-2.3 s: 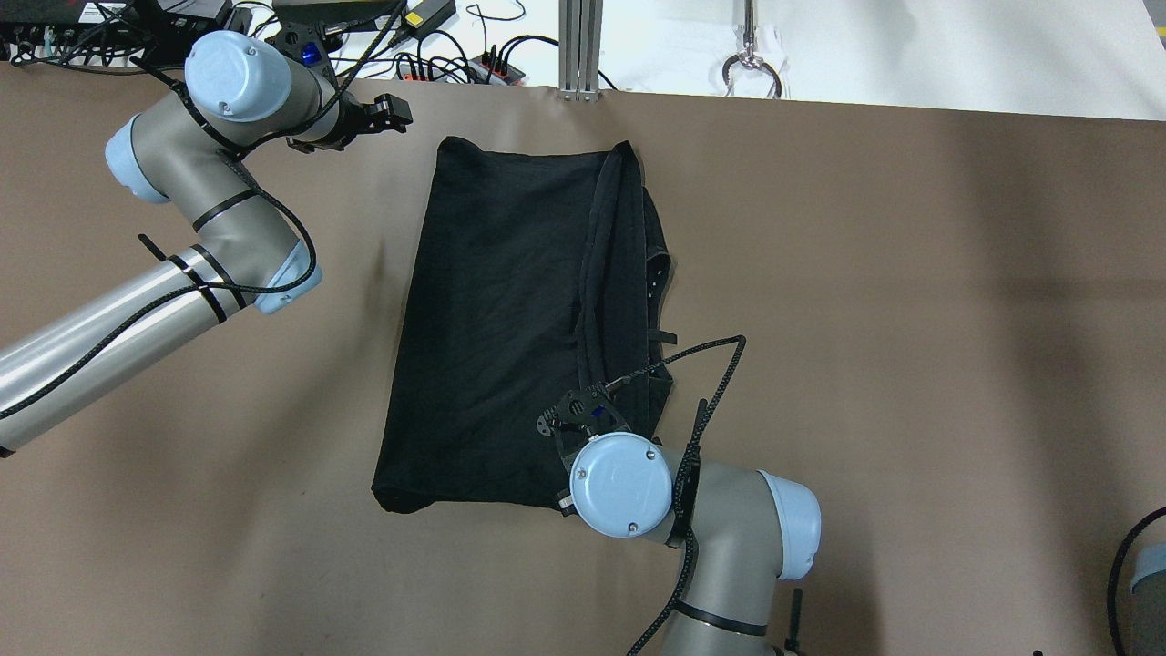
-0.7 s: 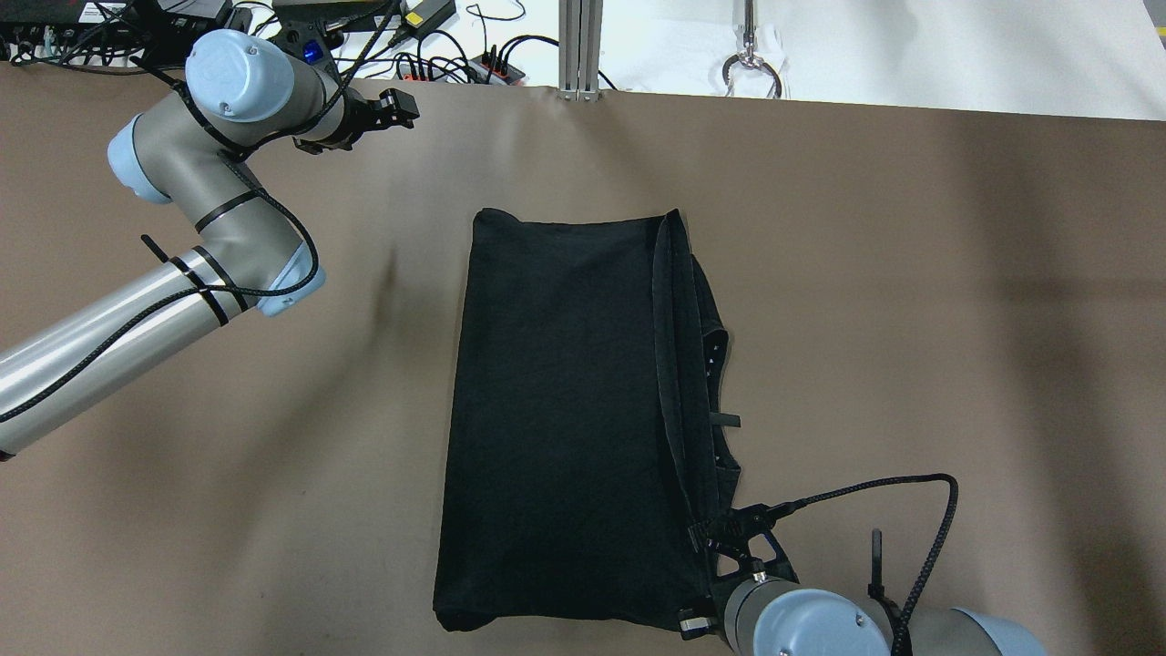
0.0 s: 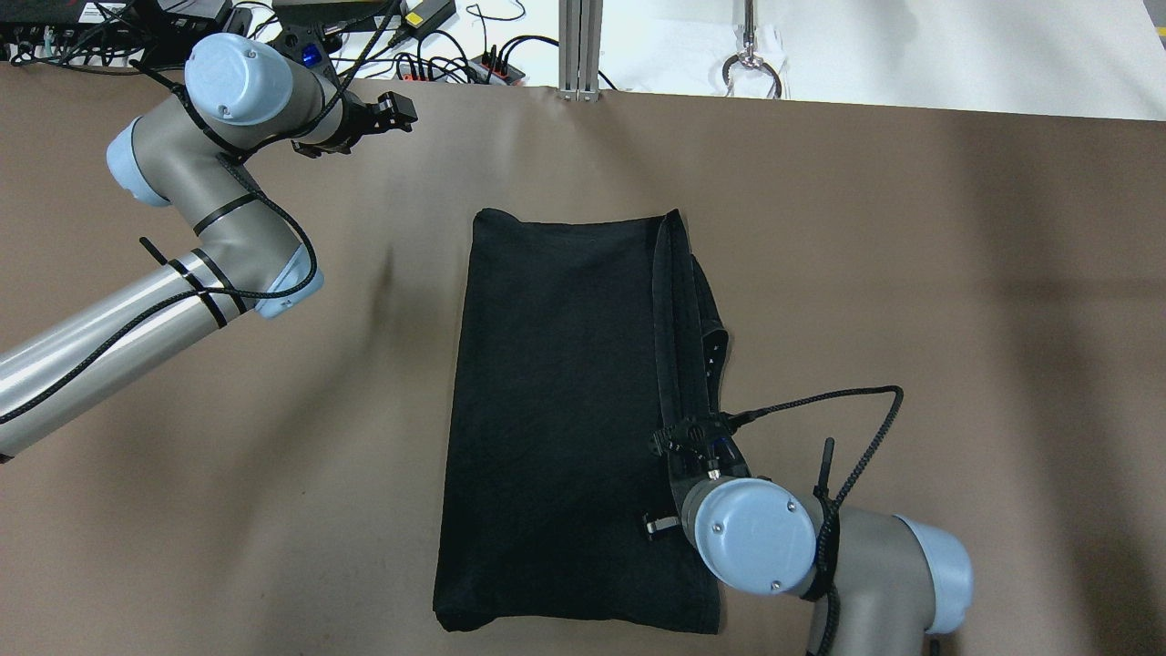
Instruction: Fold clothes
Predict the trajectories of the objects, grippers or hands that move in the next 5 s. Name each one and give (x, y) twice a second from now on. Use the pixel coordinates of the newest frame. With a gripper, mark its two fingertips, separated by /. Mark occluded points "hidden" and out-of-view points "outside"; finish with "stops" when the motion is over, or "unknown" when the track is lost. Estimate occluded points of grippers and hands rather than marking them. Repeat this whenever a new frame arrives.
robot's right gripper: (664, 514)/(731, 494) (669, 467)/(730, 444) (657, 459)/(717, 435) (694, 454)/(751, 426) (737, 446)/(795, 414) (684, 402)/(742, 375) (685, 363)/(740, 340) (695, 328)/(751, 307) (659, 373)/(723, 385) (659, 460)/(712, 505) (662, 547)/(706, 594)

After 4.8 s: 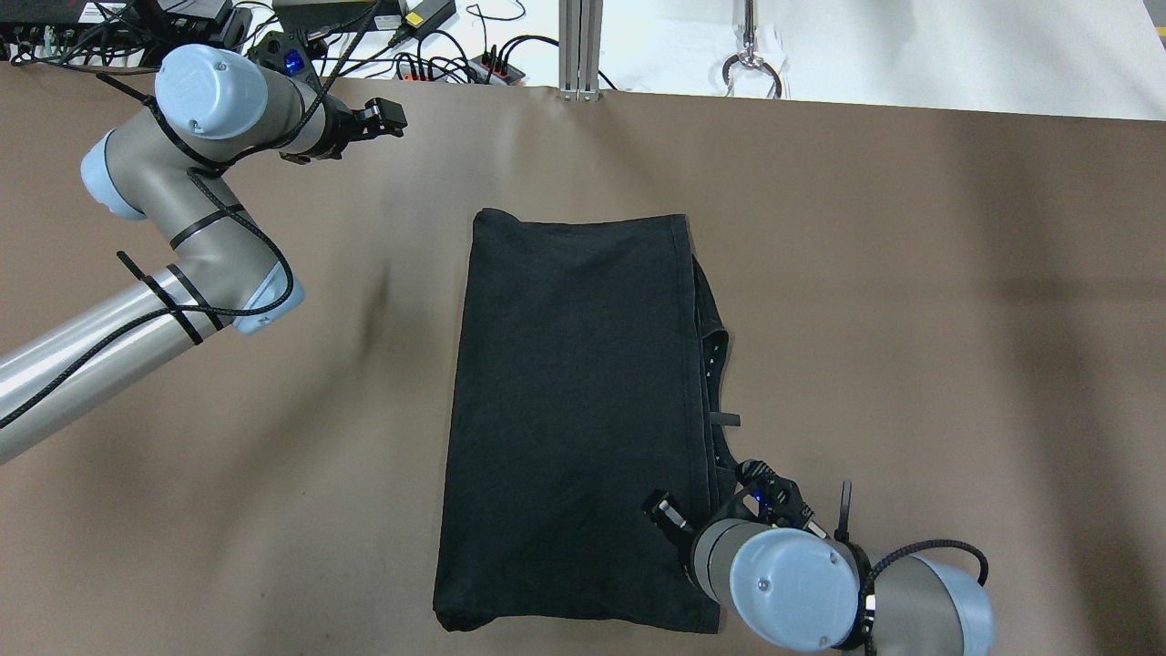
robot's left gripper: (342, 151)/(399, 131) (341, 152)/(398, 132) (342, 152)/(398, 131) (339, 150)/(396, 129) (333, 156)/(390, 135) (331, 160)/(388, 138) (348, 213)/(398, 174) (374, 414)/(419, 369) (407, 567)/(452, 532) (414, 612)/(454, 583) (435, 607)/(443, 601)
robot's right gripper: (661, 515)/(706, 561) (671, 566)/(714, 613) (681, 577)/(721, 620) (683, 580)/(714, 615) (688, 584)/(699, 596) (682, 583)/(684, 586) (679, 590)/(681, 593) stops

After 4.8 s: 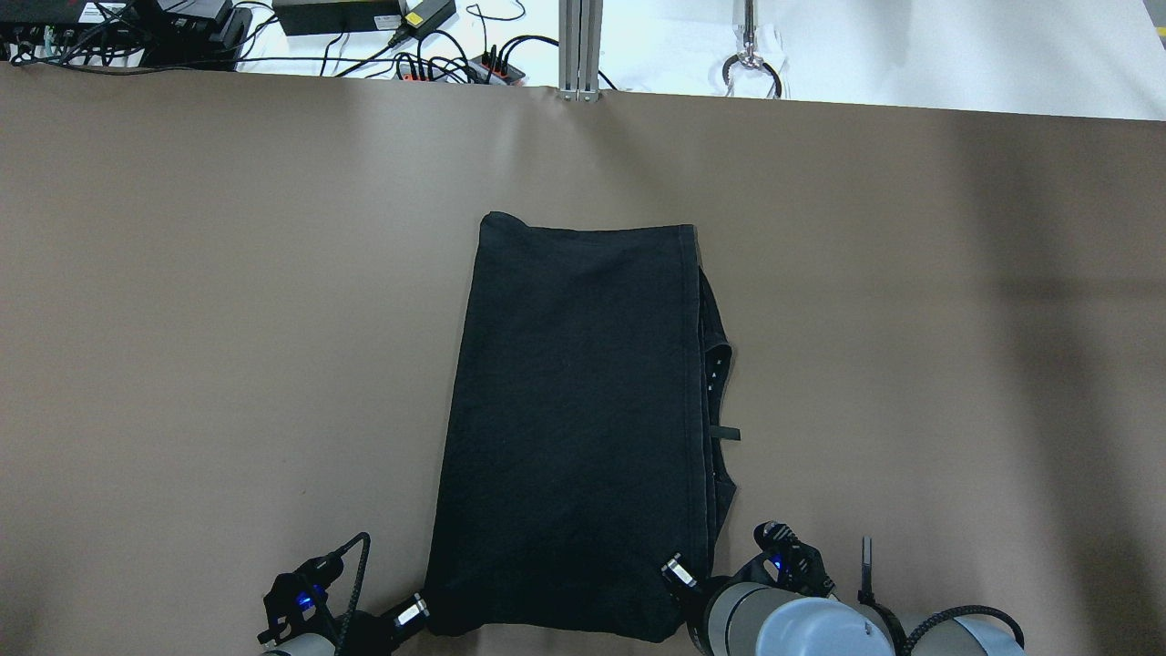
black T-shirt: (579, 434) (579, 436) (582, 396) (582, 352) (581, 327) (581, 305) (581, 282) stops
robot's left gripper: (424, 613)/(452, 592) (442, 607)/(444, 605) (435, 504)/(436, 502) (456, 314)/(458, 312) (478, 203)/(479, 201) (480, 159)/(490, 149) (462, 162)/(503, 122) (405, 143)/(464, 124) (188, 110)/(262, 121) outside outside
robot's right gripper: (683, 598)/(684, 601) (680, 598)/(682, 601) (682, 520)/(684, 523) (675, 362)/(677, 365) (678, 276)/(680, 278) (687, 195)/(704, 212) (681, 168)/(727, 207) (714, 188)/(769, 208) (863, 182)/(923, 176) (1093, 196)/(1163, 173) outside

